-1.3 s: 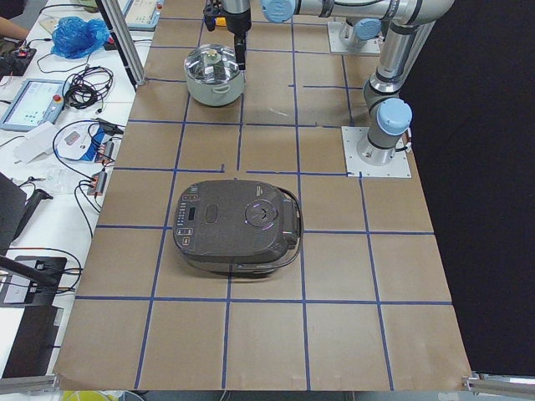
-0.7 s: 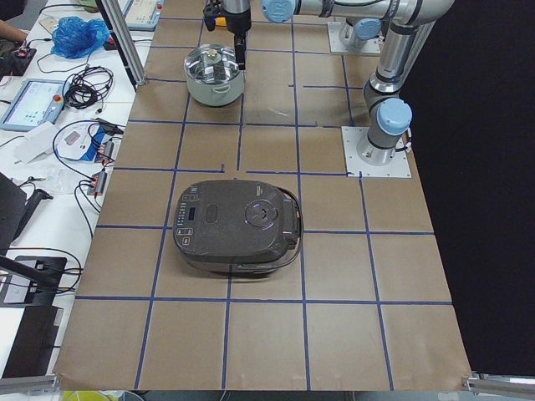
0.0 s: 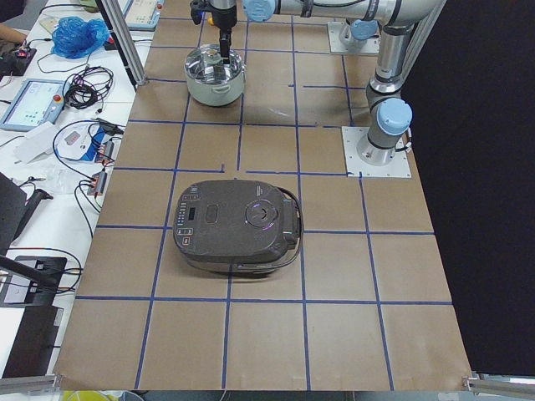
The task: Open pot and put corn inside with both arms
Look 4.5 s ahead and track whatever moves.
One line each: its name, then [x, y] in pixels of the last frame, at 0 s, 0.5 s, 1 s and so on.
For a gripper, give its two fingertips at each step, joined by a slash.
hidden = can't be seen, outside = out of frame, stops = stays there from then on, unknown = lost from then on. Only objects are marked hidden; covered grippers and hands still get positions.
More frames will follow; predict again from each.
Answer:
glass pot lid: [213, 63] [213, 63] [213, 63] [213, 63] [208, 66] [199, 74] [195, 96] [199, 136] [203, 137] [207, 138]
yellow corn cob: [221, 23] [221, 23] [221, 23] hidden hidden hidden hidden hidden hidden [220, 76]
left gripper: [226, 64]/[226, 58] [218, 61]/[219, 55] [211, 59]/[211, 53] [210, 60]/[211, 54] [207, 64]/[208, 60] [198, 71]/[199, 67] [195, 93]/[195, 89] [198, 134]/[198, 129] [203, 129]/[203, 123] [209, 123]/[209, 116]
right gripper: outside outside outside outside outside outside outside [214, 73]/[214, 68] [219, 52]/[219, 47] [224, 32]/[224, 26]

